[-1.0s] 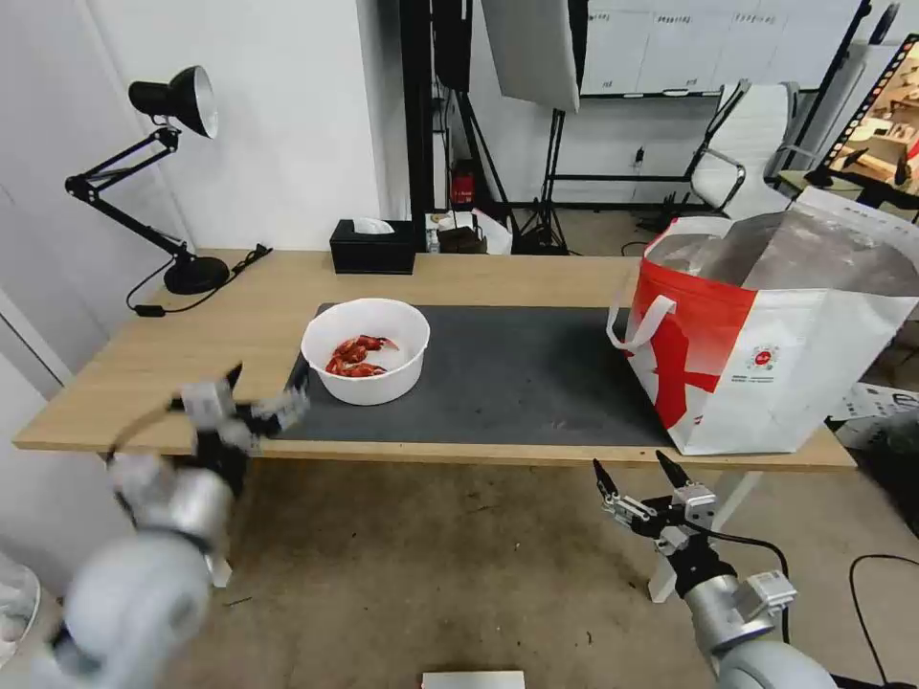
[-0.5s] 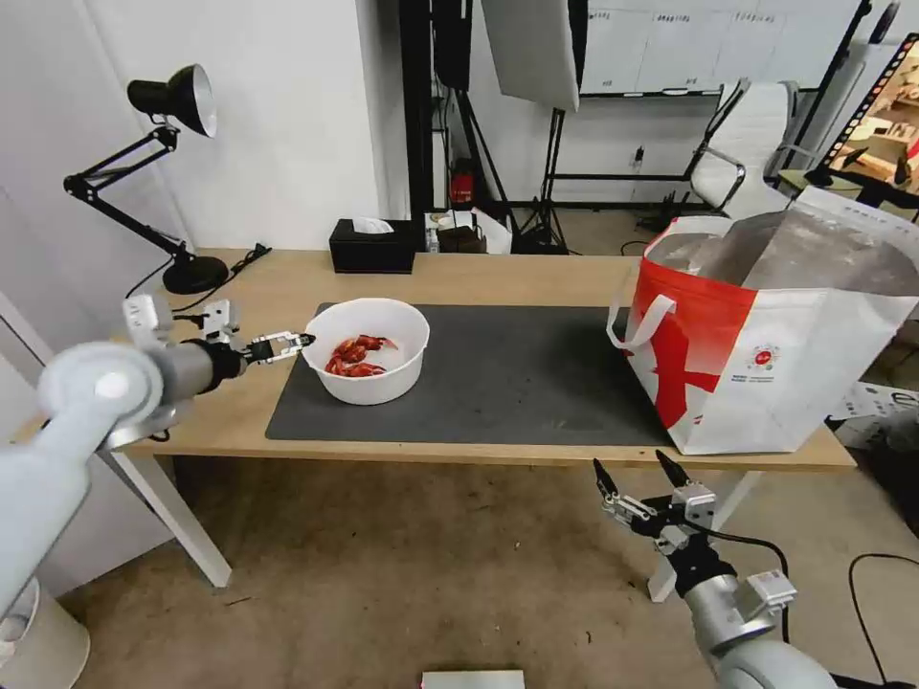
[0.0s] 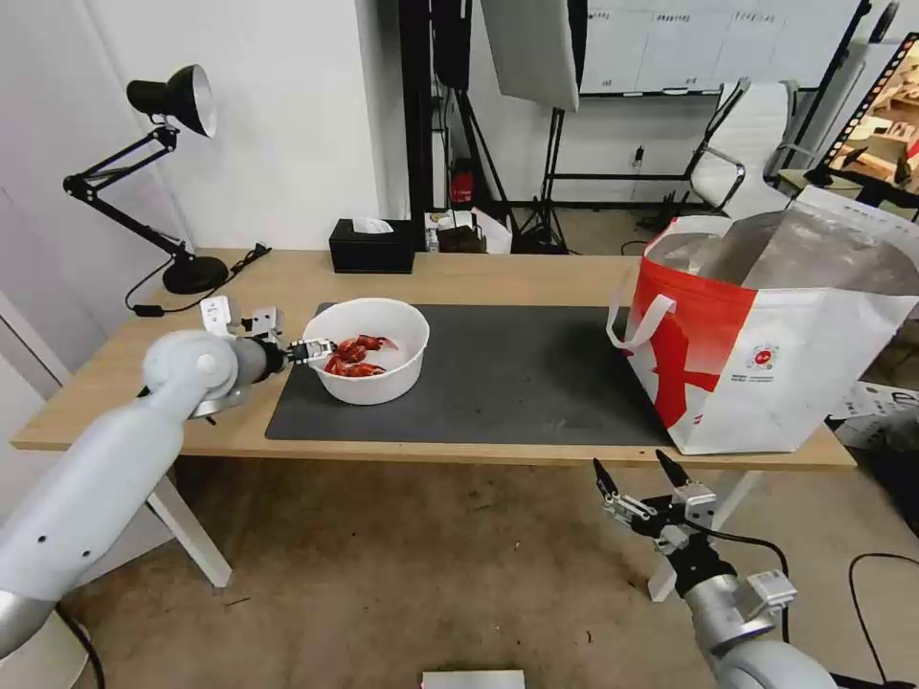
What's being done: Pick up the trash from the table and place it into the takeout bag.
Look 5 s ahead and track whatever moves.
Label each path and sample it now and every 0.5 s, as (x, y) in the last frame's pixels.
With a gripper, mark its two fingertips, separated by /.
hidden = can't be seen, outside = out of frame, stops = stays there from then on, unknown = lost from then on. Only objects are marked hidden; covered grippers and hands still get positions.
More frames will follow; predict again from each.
white bowl with crayfish shells: (366, 352) (368, 353) (371, 350) (401, 293) (509, 194) (671, 148) (730, 177) (760, 229) hidden hidden hidden
robot's left gripper: (286, 355)/(336, 344) (305, 352)/(329, 346) (321, 346)/(321, 346) (323, 278)/(323, 278) (436, 136)/(436, 136) (606, 97)/(606, 97) (682, 119)/(682, 119) (711, 167)/(711, 167) (713, 191)/(735, 203) (627, 195)/(685, 223) (419, 265)/(480, 286)

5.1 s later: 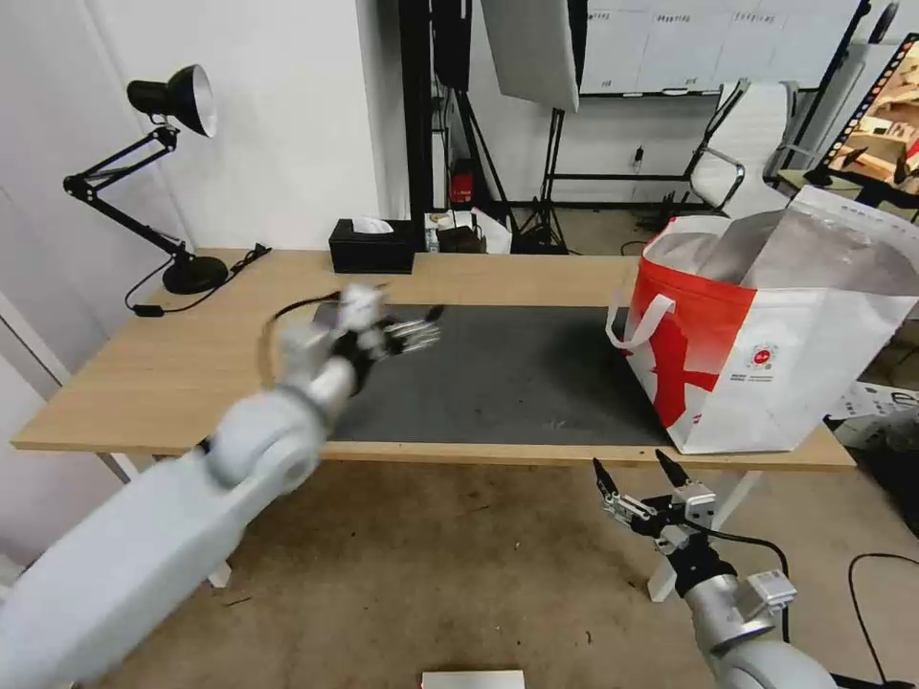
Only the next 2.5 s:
robot's left gripper: (383, 285)/(444, 304) (280, 413)/(349, 420) (277, 440)/(346, 444) stops

